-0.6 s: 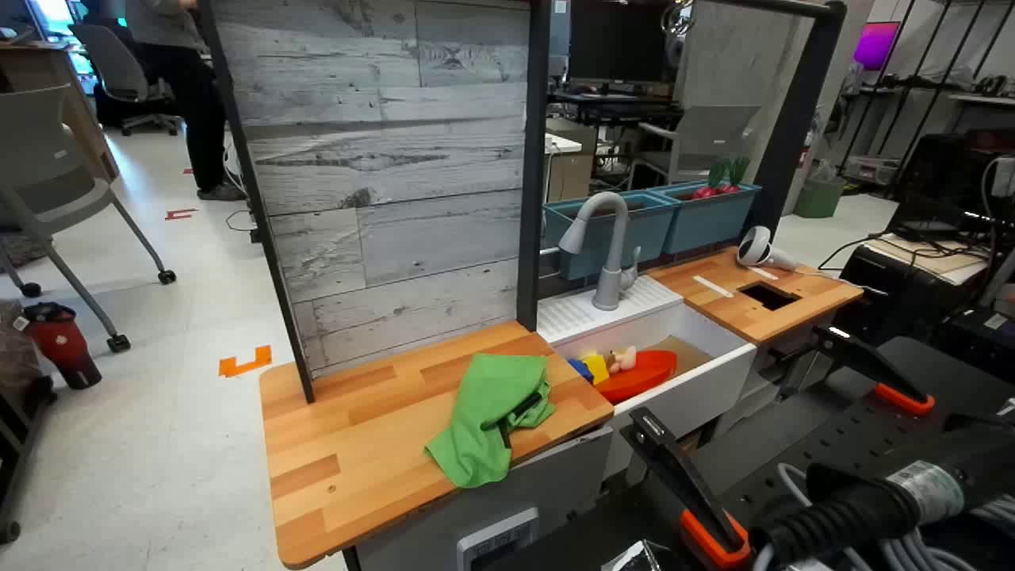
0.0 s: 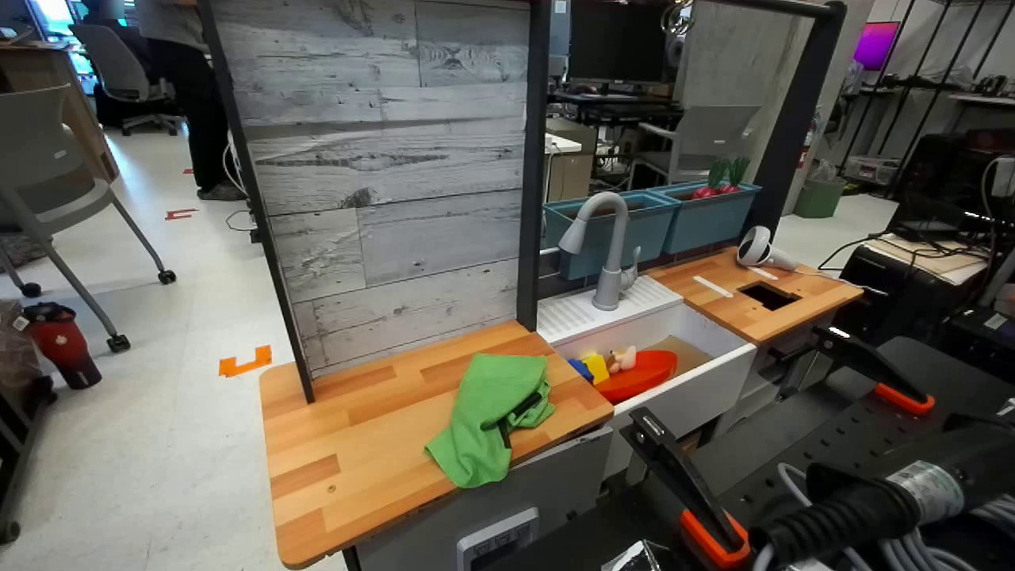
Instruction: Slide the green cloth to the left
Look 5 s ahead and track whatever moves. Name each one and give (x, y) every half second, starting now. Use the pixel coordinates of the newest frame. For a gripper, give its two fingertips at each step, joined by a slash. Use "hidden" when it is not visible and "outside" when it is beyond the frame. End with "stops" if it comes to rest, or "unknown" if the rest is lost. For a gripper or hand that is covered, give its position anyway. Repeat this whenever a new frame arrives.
gripper: outside outside (842, 187)/(761, 198) (810, 231)/(730, 246) (784, 275)/(698, 287) (706, 332)/(624, 340) (622, 354)/(549, 360) (605, 359)/(534, 363) (606, 360)/(535, 362) (584, 364)/(515, 367) (585, 365)/(516, 367)

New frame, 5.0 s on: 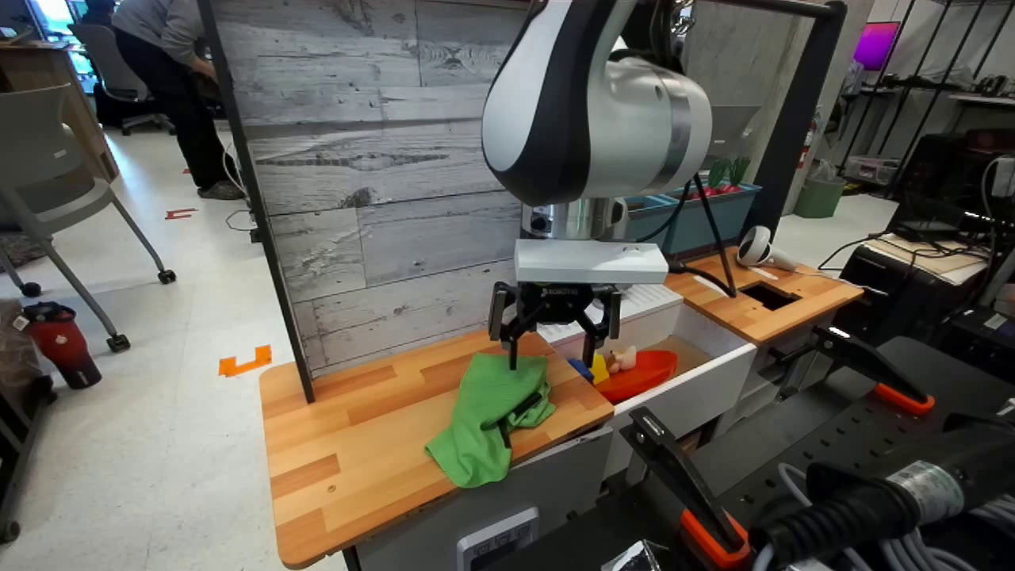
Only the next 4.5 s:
green cloth: (490, 416) (490, 416) (490, 416) (490, 416) (489, 417) (483, 424) (456, 439) (404, 460) (368, 475) (362, 474)
gripper: (585, 365)/(516, 367) (585, 365)/(517, 367) (558, 360)/(489, 363) (548, 367)/(479, 371) (542, 375)/(476, 379) (526, 403)/(460, 413) (505, 412)/(439, 425) (448, 430)/(376, 452) (420, 444)/(346, 472) (407, 434)/(331, 460)

